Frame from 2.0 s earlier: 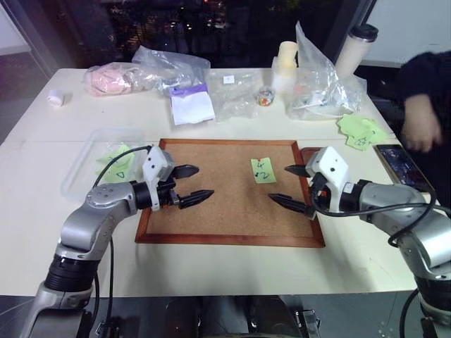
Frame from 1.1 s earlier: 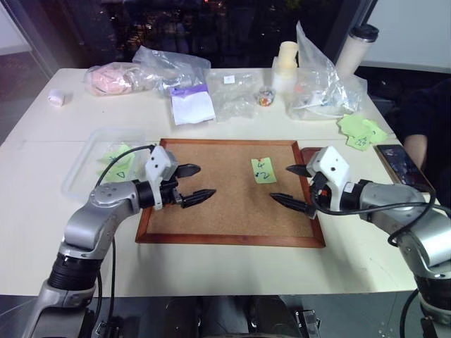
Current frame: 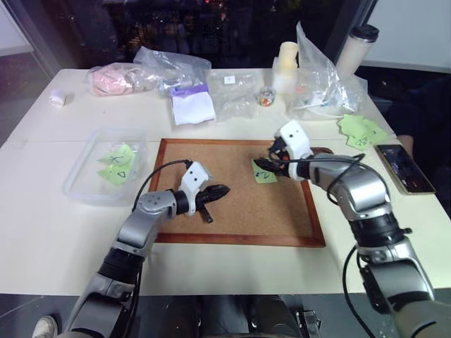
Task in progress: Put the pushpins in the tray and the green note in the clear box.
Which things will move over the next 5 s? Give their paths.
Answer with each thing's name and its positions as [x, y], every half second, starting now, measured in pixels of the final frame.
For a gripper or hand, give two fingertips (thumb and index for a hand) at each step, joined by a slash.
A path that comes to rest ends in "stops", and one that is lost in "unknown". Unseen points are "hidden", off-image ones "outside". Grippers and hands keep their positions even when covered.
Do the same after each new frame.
red pushpin: hidden hidden [257, 161] [266, 146] hidden hidden hidden hidden hidden hidden hidden
right gripper: [254, 161]/[268, 149] [249, 165]/[261, 154] [255, 160]/[259, 158] [264, 146]/[267, 144] [300, 155]/[303, 153] [302, 161]/[321, 148] [281, 161]/[301, 150] [267, 172]/[278, 164] [274, 163]/[282, 158] [281, 155]/[285, 152] [288, 152]/[296, 147]

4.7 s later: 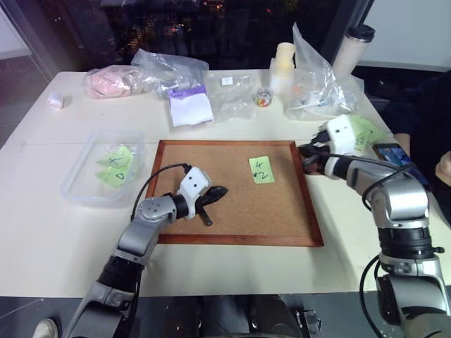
green note marked 4 and 2: [262, 170] [262, 170] [262, 170] [262, 170] [261, 169] [262, 168] [263, 167] [261, 164] [257, 167] [251, 172] [237, 172]
left gripper: [228, 190]/[225, 188] [228, 190]/[225, 188] [228, 190]/[225, 188] [227, 190]/[224, 188] [227, 190]/[224, 188] [239, 173]/[229, 170] [251, 156]/[234, 153] [260, 153]/[249, 152] [255, 158]/[252, 157] [247, 160]/[244, 158] [236, 159]/[233, 157]
right gripper: [297, 148]/[301, 146] [282, 155]/[294, 148] [267, 161]/[286, 150] [251, 171]/[264, 163] [252, 175]/[255, 173] [253, 175]/[256, 174] [254, 176]/[258, 174] [253, 174]/[257, 172] [260, 162]/[264, 159] [287, 146]/[291, 144] [314, 151]/[323, 144]
hand on the right: [448, 154]/[447, 168] [448, 149]/[448, 163] [447, 145]/[449, 159] outside outside outside outside outside outside outside outside

